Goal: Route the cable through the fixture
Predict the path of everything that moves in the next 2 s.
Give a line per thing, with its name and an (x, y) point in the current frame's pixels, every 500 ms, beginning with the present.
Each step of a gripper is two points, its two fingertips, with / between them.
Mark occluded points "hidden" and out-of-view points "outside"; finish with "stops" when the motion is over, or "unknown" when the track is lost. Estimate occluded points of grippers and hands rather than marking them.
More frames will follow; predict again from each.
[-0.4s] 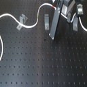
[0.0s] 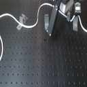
robot gripper: (68, 21)/(69, 21) (67, 17)/(69, 18) (68, 15)/(69, 16) (70, 15)/(71, 15) (67, 15)/(68, 15)

